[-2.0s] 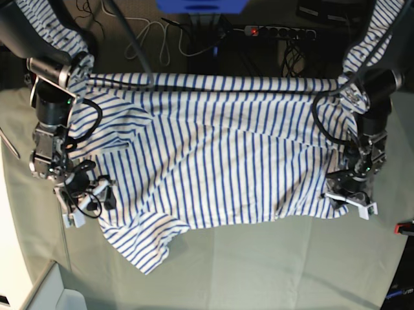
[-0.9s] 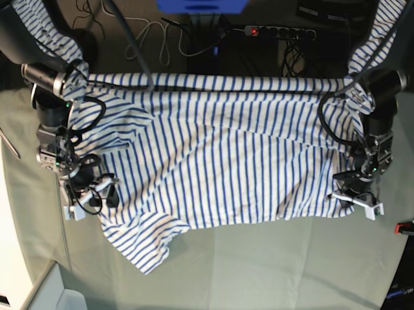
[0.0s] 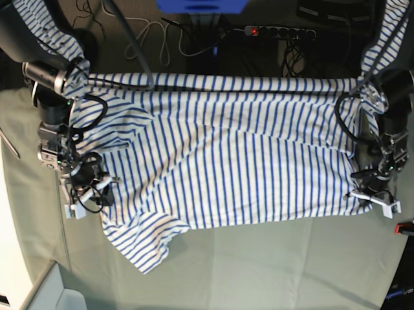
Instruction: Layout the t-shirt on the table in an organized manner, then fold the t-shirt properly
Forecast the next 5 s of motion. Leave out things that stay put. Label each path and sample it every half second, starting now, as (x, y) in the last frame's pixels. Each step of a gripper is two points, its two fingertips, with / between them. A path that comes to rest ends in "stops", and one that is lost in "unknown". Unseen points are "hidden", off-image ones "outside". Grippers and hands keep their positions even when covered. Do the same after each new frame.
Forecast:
blue and white striped t-shirt: (213, 156) (213, 157) (211, 155) (207, 146) (206, 145) (206, 145) (206, 145) (214, 152) (216, 165) (211, 156) (206, 146)
robot's left gripper: (364, 201)/(363, 202) (356, 203)/(355, 203) (370, 205)/(369, 205) (366, 177)/(365, 177) (367, 179)/(366, 179) (367, 180)/(366, 180) (364, 179)/(363, 180) (365, 194)/(364, 195) (375, 237)/(374, 237) (374, 216)/(373, 216) (371, 177)/(370, 178)
robot's right gripper: (111, 201)/(106, 201) (95, 212)/(93, 212) (86, 190)/(84, 189) (90, 166)/(85, 166) (97, 204)/(78, 205) (100, 209)/(83, 207) (97, 196)/(86, 195) (89, 213)/(88, 213) (81, 247)/(80, 247) (71, 204)/(70, 204) (69, 154)/(68, 154)

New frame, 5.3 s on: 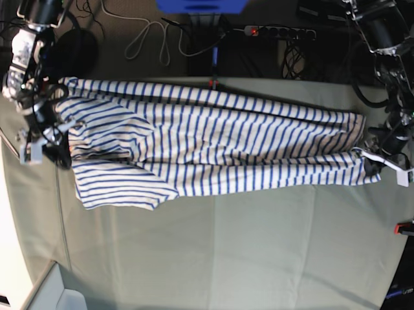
blue and white striped t-shirt: (203, 144) (203, 144) (203, 143) (203, 137) (205, 134) (207, 131) (206, 127) (204, 126) (202, 125) (201, 125) (192, 126)
robot's left gripper: (370, 171)/(369, 171) (370, 173)/(369, 174) (370, 173)/(369, 174) (371, 174)/(370, 175) (372, 173)/(371, 173) (382, 162)/(381, 163) (372, 146)/(371, 146) (368, 144)/(367, 145) (364, 135)/(348, 140) (370, 133)/(341, 143) (362, 132)/(344, 140)
robot's right gripper: (69, 165)/(68, 165) (88, 173)/(71, 177) (89, 163)/(88, 163) (68, 163)/(68, 163) (67, 133)/(67, 133) (67, 121)/(67, 121) (72, 118)/(71, 118) (59, 107)/(58, 107) (61, 101)/(61, 101) (67, 93)/(58, 93) (67, 93)/(58, 93)

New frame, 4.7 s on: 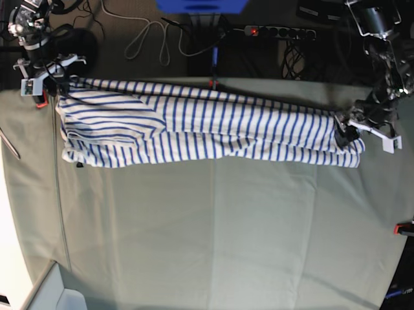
blue and white striped t-shirt: (201, 125) (187, 126) (173, 126) (164, 126) (162, 124) (161, 123) (160, 123) (158, 123) (159, 123) (160, 123) (163, 123)
robot's left gripper: (366, 128)/(339, 139) (352, 135)/(349, 136) (342, 169)/(338, 170) (208, 141)/(204, 139) (185, 134)/(174, 126) (189, 161)/(163, 141) (195, 131)/(173, 116) (191, 125)/(171, 106) (232, 158)/(207, 143) (281, 157)/(255, 148) (293, 159)/(267, 152)
robot's right gripper: (67, 93)/(58, 93) (67, 93)/(58, 93) (67, 93)/(58, 93) (67, 93)/(58, 93) (67, 93)/(58, 93) (67, 93)/(58, 93) (62, 101)/(52, 101) (58, 91)/(37, 90) (68, 115)/(48, 113) (81, 123)/(61, 120) (93, 123)/(89, 123)

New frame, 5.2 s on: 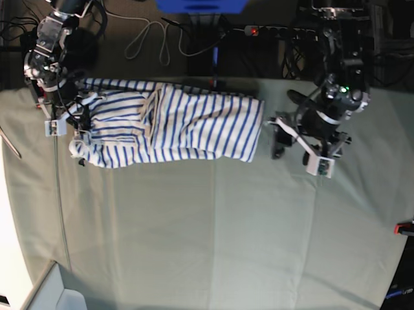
blue and white striped t-shirt: (165, 123) (178, 126) (196, 131) (210, 133) (217, 132) (217, 129) (215, 127) (215, 127) (216, 123) stops
robot's left gripper: (302, 160)/(276, 154) (336, 167)/(310, 166) (363, 158)/(338, 160) (384, 144)/(360, 148) (391, 131)/(368, 136) (390, 127)/(367, 132) (390, 132)/(367, 137) (389, 133)/(366, 138) (393, 133)/(370, 138) (393, 132)/(370, 137) (368, 135)/(343, 138)
robot's right gripper: (91, 122)/(87, 122) (100, 141)/(96, 142) (176, 138)/(172, 141) (238, 129)/(234, 132) (255, 125)/(252, 128) (265, 122)/(253, 136) (208, 146)/(195, 155) (197, 130)/(195, 131) (257, 69)/(256, 71) (237, 116)/(236, 117) (247, 112)/(246, 113)

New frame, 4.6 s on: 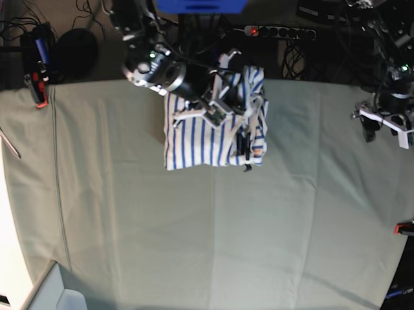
blue and white striped t-shirt: (216, 121) (216, 121) (217, 121) (218, 126) (220, 132) (220, 130) (221, 128) (219, 124) stops
robot's left gripper: (392, 132)/(369, 137) (350, 138)/(323, 138) (258, 143)/(231, 135) (266, 164)/(243, 161) (272, 169)/(249, 167) (275, 164)/(252, 163) (278, 159)/(255, 157) (279, 160)/(255, 157) (279, 159)/(255, 156) (280, 163)/(256, 160) (281, 162)/(257, 160)
robot's right gripper: (241, 109)/(240, 110) (246, 124)/(245, 125) (179, 146)/(178, 147) (174, 127)/(173, 128) (173, 130)/(171, 131) (172, 120)/(171, 121) (205, 130)/(204, 131) (190, 108)/(189, 109) (188, 139)/(187, 140) (198, 142)/(197, 142) (193, 139)/(192, 139)

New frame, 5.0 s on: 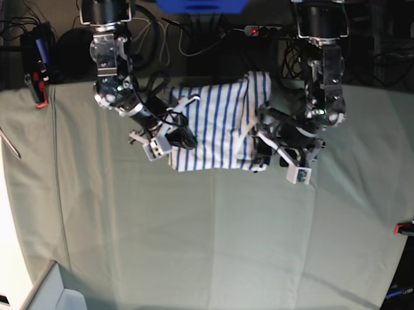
blue and white striped t-shirt: (219, 125) (219, 124) (219, 124) (219, 124) (211, 131) (203, 141) (193, 148) (187, 152) (169, 157) (164, 160) (160, 162)
robot's left gripper: (281, 162)/(257, 160) (290, 183)/(263, 179) (308, 147)/(276, 155) (270, 130)/(241, 136) (243, 135)/(236, 136) (229, 164)/(223, 161) (207, 178)/(202, 172) (201, 180)/(197, 174) (171, 187)/(168, 180) (164, 188)/(162, 180) (159, 192)/(157, 185)
robot's right gripper: (193, 139)/(192, 139) (183, 143)/(182, 144) (178, 138)/(177, 138) (184, 131)/(183, 132) (173, 129)/(172, 130) (154, 135)/(152, 136) (132, 130)/(131, 131) (130, 131)/(128, 132) (122, 132)/(121, 133) (117, 133)/(115, 134) (102, 137)/(100, 137)

